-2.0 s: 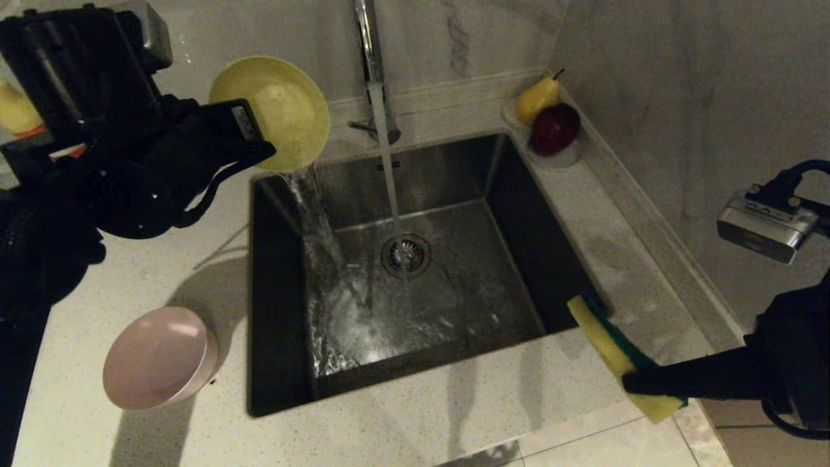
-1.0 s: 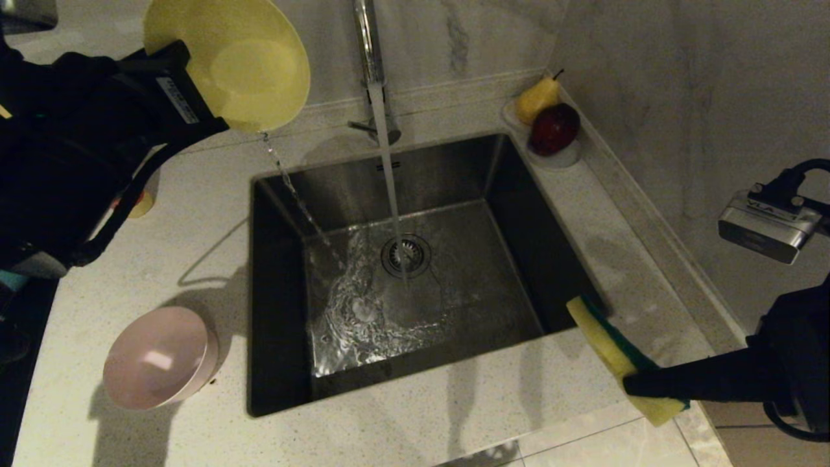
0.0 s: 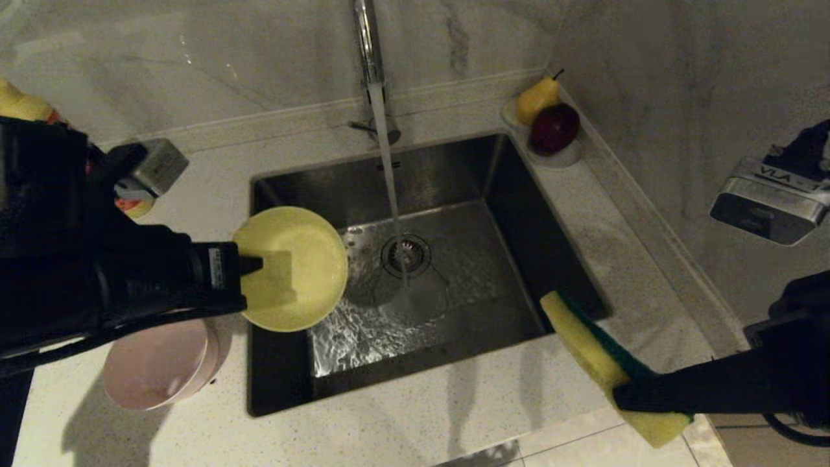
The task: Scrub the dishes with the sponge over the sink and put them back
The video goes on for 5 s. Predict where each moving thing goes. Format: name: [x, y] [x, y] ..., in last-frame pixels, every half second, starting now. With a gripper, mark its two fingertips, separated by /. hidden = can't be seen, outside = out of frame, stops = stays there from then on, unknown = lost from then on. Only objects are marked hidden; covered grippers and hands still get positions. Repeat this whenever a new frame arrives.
yellow bowl: [289, 269] [326, 309] [350, 288] [362, 271] [360, 273] [359, 274] [358, 273] [360, 270] [363, 275] [362, 271] [362, 267]
yellow and green sponge: [616, 370] [524, 377] [437, 389] [386, 353] [390, 340] [395, 326] [397, 316] [393, 305] [393, 290] [399, 287] [402, 286]
robot's left gripper: [254, 261]/[255, 261] [293, 309]/[294, 309] [311, 286]/[312, 286] [320, 275]/[322, 275] [324, 277]/[326, 276] [319, 281]/[320, 281] [314, 273]/[315, 273] [322, 268]/[323, 268] [323, 272]/[324, 272] [321, 265]/[322, 265] [317, 262]/[319, 262]
robot's right gripper: [618, 416]/[618, 416] [523, 430]/[524, 429] [430, 455]/[432, 454] [371, 397]/[373, 396] [369, 367]/[371, 366] [376, 352]/[378, 352] [388, 352]/[390, 352] [374, 335]/[376, 335] [369, 305]/[370, 305] [386, 299]/[387, 299] [386, 317]/[387, 318]

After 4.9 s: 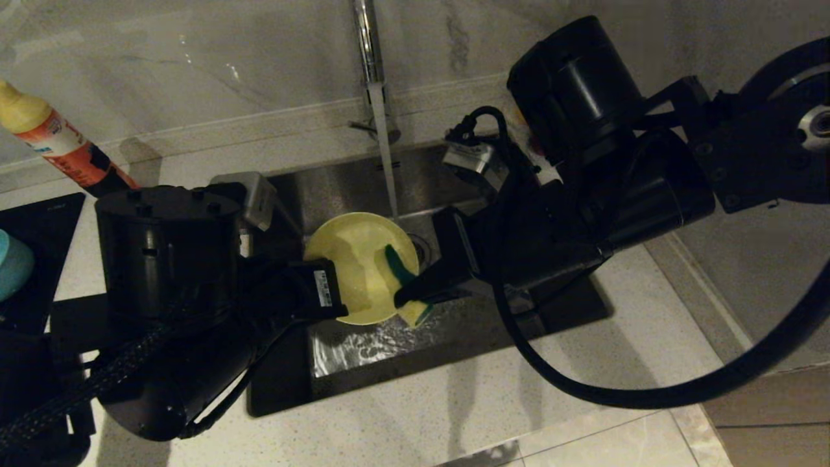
yellow bowl: [362, 267] [363, 267] [358, 265] [362, 278] [365, 285] [367, 287] [366, 274] [367, 272] [367, 269] [366, 275] [363, 267]
yellow and green sponge: [403, 285] [395, 286] [387, 281] [381, 272] [388, 266] [396, 266] [397, 287] [368, 313] [366, 294] [391, 269] [391, 286]
robot's left gripper: [318, 262]/[319, 262] [320, 263]/[321, 263] [315, 260]/[316, 260] [316, 271]/[317, 271] [322, 280]/[323, 280] [323, 280]/[324, 280] [322, 267]/[324, 267] [326, 266]/[327, 265] [328, 263]/[329, 263] [325, 270]/[326, 270] [320, 263]/[322, 263]
robot's right gripper: [387, 316]/[388, 316] [378, 318]/[379, 318] [375, 314]/[377, 314] [364, 293]/[366, 294] [360, 282]/[362, 283] [381, 274]/[383, 275] [385, 319]/[386, 320] [349, 346]/[351, 346] [348, 324]/[350, 324] [385, 279]/[386, 279] [382, 318]/[384, 318]

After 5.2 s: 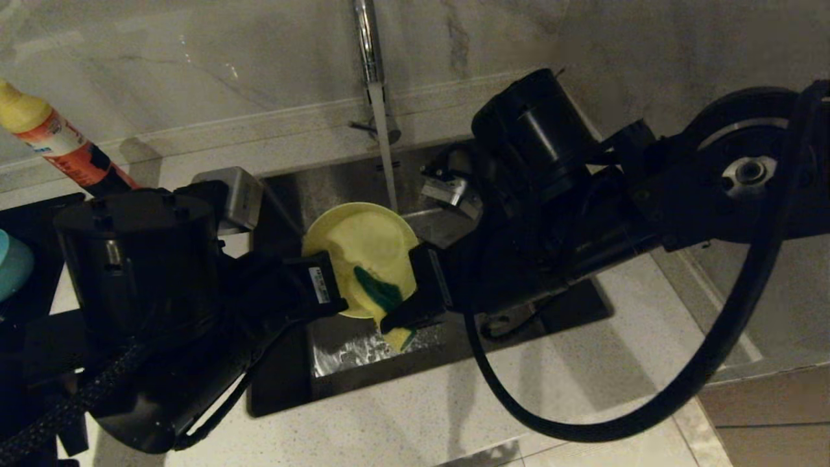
yellow bowl: [361, 259] [363, 253] [361, 254] [358, 253] [357, 260] [357, 272] [358, 283] [349, 266] [341, 255] [357, 255] [371, 251]
yellow and green sponge: [381, 307] [366, 324] [353, 302] [367, 281] [375, 269] [379, 263] [383, 257] [398, 245] [459, 218] [527, 238] [560, 263]
robot's left gripper: [319, 255]/[320, 255] [321, 249]/[322, 249] [319, 249]/[320, 249] [316, 249]/[317, 249] [313, 250]/[314, 250] [312, 266]/[313, 266] [316, 277]/[317, 277] [309, 263]/[310, 263] [296, 252]/[297, 252] [321, 263]/[322, 263] [337, 267]/[337, 267]
robot's right gripper: [374, 342]/[376, 342] [349, 368]/[351, 368] [331, 338]/[333, 338] [343, 317]/[344, 317] [384, 273]/[386, 273] [380, 252]/[381, 253] [360, 261]/[362, 261] [381, 259]/[383, 259] [433, 237]/[434, 237] [521, 261]/[522, 262] [555, 290]/[556, 290]

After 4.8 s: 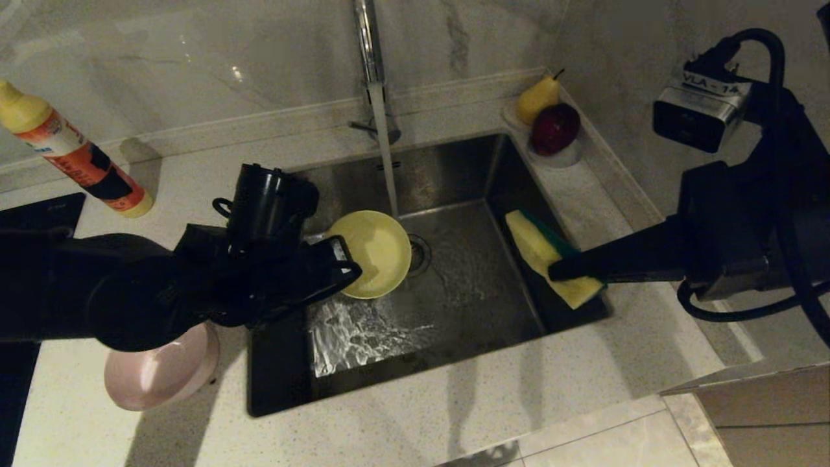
yellow bowl: [367, 254] [377, 247] [388, 241] [387, 248] [386, 252] [385, 251] [376, 247] [335, 214] [296, 174] [265, 106] [256, 65]
yellow and green sponge: [555, 258] [566, 269] [573, 279] [570, 281] [568, 282] [569, 285] [570, 298] [574, 301] [572, 307] stops
robot's left gripper: [332, 267]/[333, 266] [345, 263]/[345, 263] [356, 257]/[357, 257] [355, 268]/[355, 268] [355, 268]/[355, 268] [353, 270]/[354, 269] [344, 268]/[345, 267] [298, 230]/[299, 229] [257, 182]/[258, 182] [223, 110]/[224, 110] [215, 65]/[216, 65]
robot's right gripper: [549, 286]/[549, 287] [560, 298]/[561, 299] [567, 308]/[568, 309] [564, 307]/[565, 307] [563, 313]/[564, 313] [564, 315]/[564, 315] [565, 329]/[566, 329] [569, 332]/[570, 332] [568, 338]/[568, 338] stops

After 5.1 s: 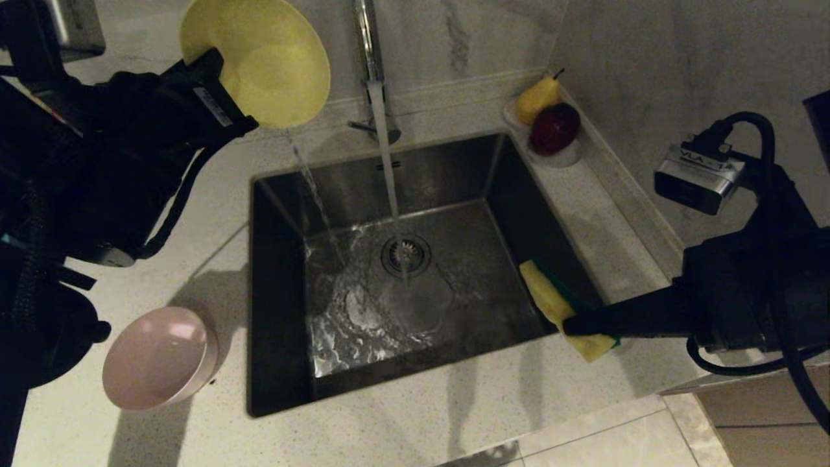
yellow bowl: [255, 60] [245, 57] [257, 108] [203, 148] [110, 167] [70, 203] [79, 246] [84, 257] stops
yellow and green sponge: [568, 309] [571, 308] [583, 321] [600, 336] [599, 338] [600, 344] [604, 349] [608, 353] [612, 362] [613, 363] [604, 360]
robot's left gripper: [213, 58]/[214, 58] [201, 48]/[203, 48] [227, 118]/[228, 118] [164, 178]/[165, 177] [61, 201]/[62, 200] [29, 241]/[30, 240] [42, 284]/[43, 283] [58, 298]/[58, 298] [61, 294]/[61, 293] [30, 302]/[60, 265] outside
robot's right gripper: [564, 341]/[565, 341] [566, 340]/[567, 340] [581, 355]/[581, 355] [600, 371]/[600, 371] [598, 373]/[598, 373] [598, 378]/[598, 378] [603, 383]/[603, 383] [606, 390]/[606, 389] [610, 400]/[611, 399] [613, 399]/[614, 399] [604, 396]/[605, 396]

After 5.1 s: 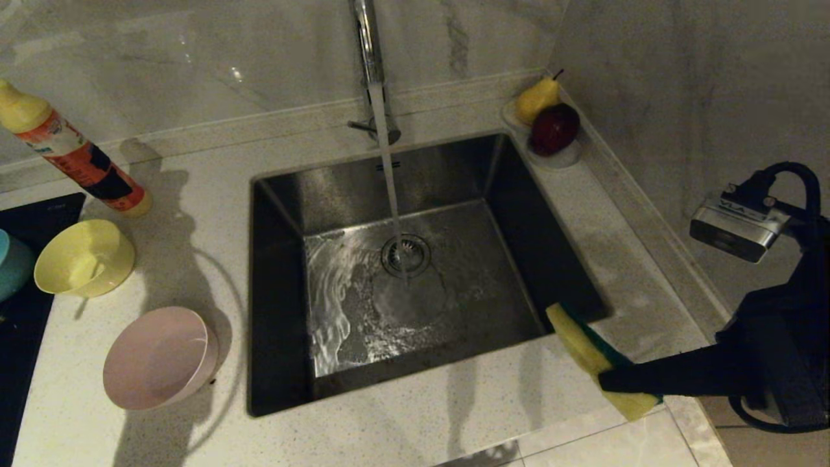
pink bowl: [161, 358] [161, 358] [161, 358] [161, 358] [161, 358] [161, 358] [157, 358] [144, 357] [128, 359] [126, 326] [117, 332]
yellow and green sponge: [603, 359] [604, 327] [609, 317] [614, 313] [611, 317] [611, 320] [619, 319] [622, 319] [624, 328] stops
robot's left gripper: outside outside/[2, 265] [18, 365]/[81, 330] [33, 400]/[114, 354] [38, 411]/[126, 363] [50, 416]/[137, 365] [55, 426]/[142, 374] [78, 418]/[126, 389] [95, 397]/[109, 388] [85, 357]/[86, 356] [69, 378]/[75, 374]
robot's right gripper: [602, 396]/[603, 395] [601, 357]/[601, 357] [600, 349]/[601, 349] [610, 340]/[611, 340] [607, 343]/[608, 344] [608, 348]/[608, 349] [616, 345]/[617, 345] [618, 345]/[619, 346] [619, 355]/[620, 355] [619, 362]/[620, 362] [621, 362]/[622, 363]

